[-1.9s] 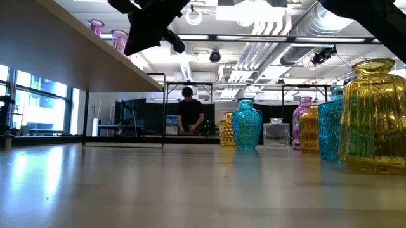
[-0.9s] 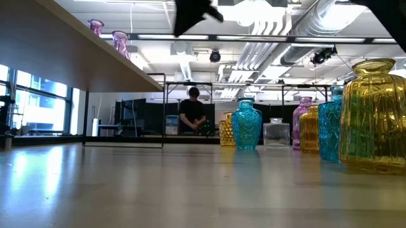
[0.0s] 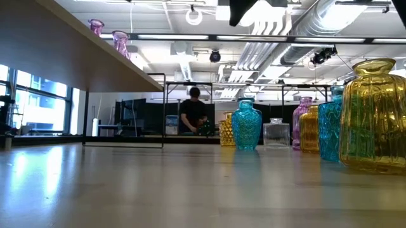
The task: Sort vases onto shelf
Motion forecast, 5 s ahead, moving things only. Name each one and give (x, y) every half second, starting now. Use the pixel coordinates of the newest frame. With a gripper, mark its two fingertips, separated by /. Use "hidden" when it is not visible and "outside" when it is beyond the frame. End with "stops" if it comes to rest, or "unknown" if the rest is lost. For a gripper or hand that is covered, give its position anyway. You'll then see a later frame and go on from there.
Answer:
robot's left gripper: outside outside (212, 17)/(212, 17) (228, 28)/(228, 28) (241, 16)/(241, 16) (245, 7)/(245, 7) outside outside outside outside (338, 10)/outside
robot's right gripper: (232, 27)/(232, 27) (239, 59)/(239, 59) (236, 18)/(236, 18) outside outside outside outside outside outside outside outside

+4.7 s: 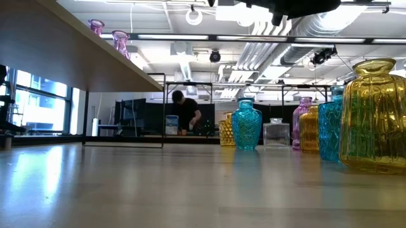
teal cylindrical glass vase: (338, 125) (338, 125) (338, 125) (338, 125) (338, 125) (338, 125) (338, 125) (339, 126) (339, 126) (330, 112) (308, 77)
robot's left gripper: outside (337, 21)/(350, 6) (339, 46)/(354, 32) (343, 71)/(358, 64) (334, 77)/(347, 72) (340, 82)/(355, 74) (342, 94)/(358, 86) (347, 93)/(358, 86) (347, 93)/(356, 88) (337, 83)/(345, 77) (309, 57)/(315, 50)

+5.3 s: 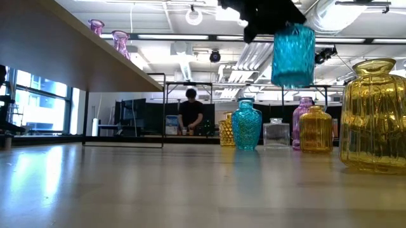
teal cylindrical glass vase: (294, 51) (275, 54) (271, 12) (196, 3) (116, 1) hidden hidden hidden hidden hidden hidden
robot's left gripper: (298, 28)/(303, 18) (283, 30)/(287, 20) outside outside outside outside outside outside outside outside outside

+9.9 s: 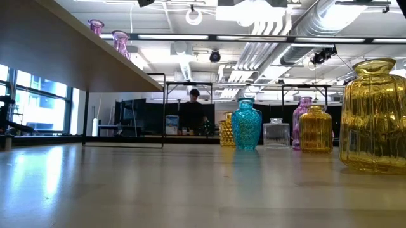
robot's left gripper: outside outside outside outside outside outside outside outside (147, 18)/(153, 13) (132, 26)/(138, 21) outside
robot's right gripper: outside outside outside outside outside outside (213, 20)/(213, 20) (237, 53)/(237, 53) (245, 64)/(245, 64) (228, 78)/(228, 78) (254, 76)/(254, 76)

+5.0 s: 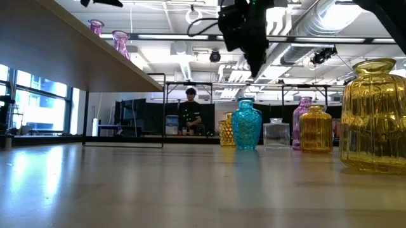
teal urn-shaped glass vase: (246, 124) (246, 124) (246, 124) (248, 124) (251, 124) (254, 124) (250, 124) (243, 113) (193, 49) (118, 0) hidden
robot's right gripper: (254, 76)/(254, 76) (235, 72)/(236, 75) (235, 83)/(239, 91) (236, 97)/(241, 102) (239, 100)/(245, 105) (251, 114)/(254, 117) (249, 110)/(250, 111) (244, 96)/(244, 97) (199, 17)/(200, 19) outside outside

